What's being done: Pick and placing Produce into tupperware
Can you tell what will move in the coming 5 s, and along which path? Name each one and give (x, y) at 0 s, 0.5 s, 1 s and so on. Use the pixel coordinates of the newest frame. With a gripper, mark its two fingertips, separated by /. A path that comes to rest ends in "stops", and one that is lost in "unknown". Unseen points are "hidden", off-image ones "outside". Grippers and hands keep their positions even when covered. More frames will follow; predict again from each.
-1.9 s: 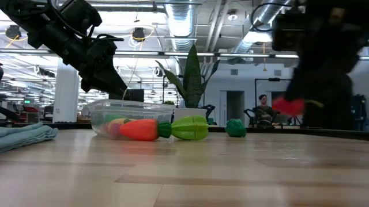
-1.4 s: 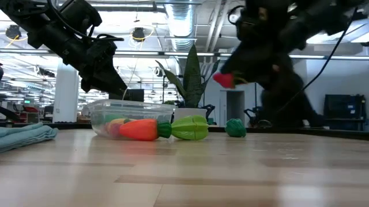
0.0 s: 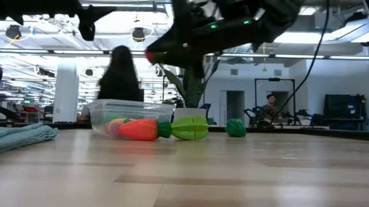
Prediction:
red toy fruit with stem: (153, 56) (129, 85) (137, 94) (141, 119) stops
robot's left gripper: (117, 7)/outside (104, 2)/outside (104, 8)/outside (104, 9)/outside (104, 23)/(101, 9) (104, 32)/(101, 18) (107, 41)/(104, 28) (108, 43)/(107, 31) (109, 48)/(109, 36) (112, 53)/(113, 42) (113, 54)/(113, 42)
robot's right gripper: (148, 51)/(153, 60) (125, 81)/(132, 87) (132, 89)/(140, 94) (132, 89)/(142, 96) (123, 58)/(132, 69) (174, 44)/(178, 52) (222, 46)/(225, 50) (263, 61)/(271, 66) (260, 99)/(274, 108) (232, 97)/(248, 110) (231, 102)/(247, 113)

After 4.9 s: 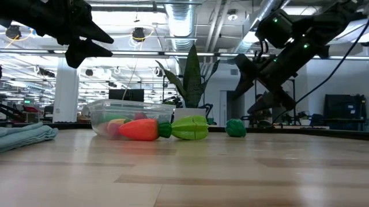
robot's right gripper: (231, 101)/(247, 113) (231, 103)/(247, 114) (229, 100)/(243, 111) (227, 98)/(246, 114) (225, 95)/(244, 109) (222, 107)/(241, 116) (214, 125)/(234, 130) (217, 135)/(238, 137) (220, 138)/(238, 139) (223, 138)/(240, 139) (224, 138)/(240, 137)

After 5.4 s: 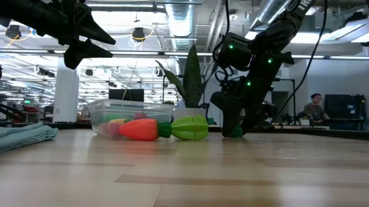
robot's left gripper: (113, 55)/(115, 44) (113, 56)/(115, 44) (112, 56)/(115, 45) (112, 56)/(115, 45) (110, 60)/(113, 50) (109, 63)/(111, 53) stops
robot's right gripper: (224, 137)/(239, 136) (225, 136)/(238, 136) (227, 136)/(236, 136) (228, 137)/(238, 136) (230, 138)/(242, 133) (220, 133)/(232, 130) (220, 138)/(233, 136) stops

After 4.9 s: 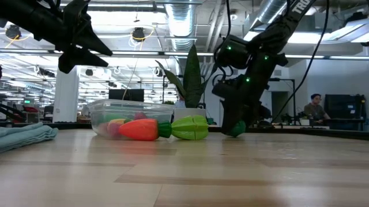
dark green toy pepper: (234, 128) (234, 109) (233, 73) (216, 45) (187, 37) (166, 48) (150, 65) (138, 85) (134, 113) (130, 115) (130, 115)
robot's left gripper: (108, 64)/(112, 55) (108, 64)/(112, 54) (108, 64)/(112, 54) (109, 64)/(112, 54) (110, 62)/(113, 52) (112, 57)/(115, 47) (106, 46)/(108, 34) (101, 42)/(103, 30) (101, 43)/(103, 30) (99, 47)/(101, 36) (96, 50)/(96, 36)
robot's right gripper: (223, 135)/(233, 138) (221, 117)/(230, 122) (219, 75)/(225, 86) (202, 31)/(205, 49) (171, 26)/(174, 46) (139, 34)/(145, 54) (119, 61)/(129, 74) (127, 74)/(137, 85) (126, 72)/(138, 85) (109, 35)/(117, 57) (155, 25)/(161, 47)

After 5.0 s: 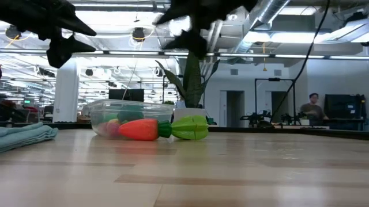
light green toy starfruit: (190, 128) (190, 128) (190, 128) (190, 128) (190, 128) (190, 128) (190, 128) (189, 127) (184, 128) (180, 127) (179, 127)
robot's left gripper: (96, 50)/(96, 36) (97, 54)/(96, 39) (96, 56)/(94, 40) (98, 56)/(96, 41) (98, 57)/(97, 43) stops
robot's right gripper: (155, 25)/(161, 47) (216, 74)/(213, 80) (202, 92)/(201, 93) (195, 108)/(194, 108) (192, 116)/(191, 115) (192, 116)/(191, 116) (194, 117)/(190, 114) (197, 124)/(193, 118) (196, 134)/(193, 126) (192, 131)/(190, 125) (189, 129)/(188, 124)

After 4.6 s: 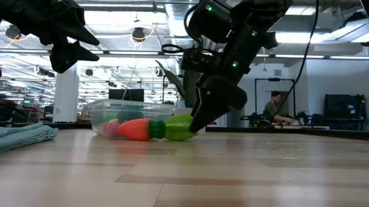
robot's right gripper: (191, 131)/(190, 125) (189, 129)/(188, 124) (196, 134)/(194, 130) (195, 133)/(197, 133) (187, 127)/(191, 128) (178, 117)/(182, 120) (172, 113)/(178, 116) (171, 124)/(179, 126) (169, 130)/(177, 131) (171, 131)/(179, 132) (172, 131)/(179, 132)

